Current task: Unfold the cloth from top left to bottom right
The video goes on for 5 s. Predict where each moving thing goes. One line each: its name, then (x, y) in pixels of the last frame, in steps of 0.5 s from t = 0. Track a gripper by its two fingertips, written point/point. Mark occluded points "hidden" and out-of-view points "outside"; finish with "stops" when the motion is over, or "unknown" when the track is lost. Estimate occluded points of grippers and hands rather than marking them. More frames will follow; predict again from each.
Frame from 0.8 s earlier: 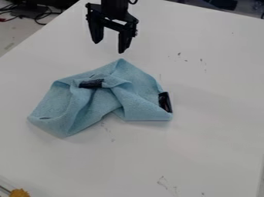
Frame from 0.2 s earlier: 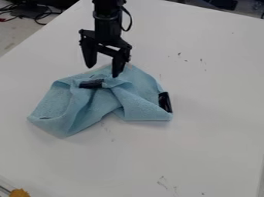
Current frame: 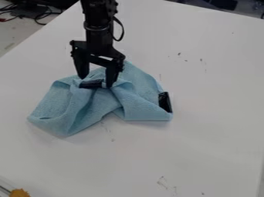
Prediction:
light blue cloth: (100, 99) (100, 99) (100, 98) (100, 98) (99, 97) (99, 97) (99, 97) (99, 97) (99, 96) (99, 95) (100, 92)
black robot gripper: (82, 79)/(109, 88) (83, 82)/(108, 88) (90, 82)/(105, 86) (95, 78)/(103, 80) (98, 70)/(102, 71) (105, 65)/(115, 68) (102, 79)/(123, 83) (100, 85)/(123, 89) (103, 85)/(114, 87) (107, 71)/(114, 72) (115, 57)/(121, 58)

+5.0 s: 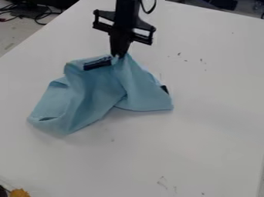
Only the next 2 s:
light blue cloth: (100, 92) (101, 100) (103, 108) (106, 116) (108, 124)
black robot gripper: (115, 57)/(121, 58) (129, 81)/(138, 81) (141, 99)/(156, 97) (152, 117)/(173, 114) (163, 135)/(190, 130)

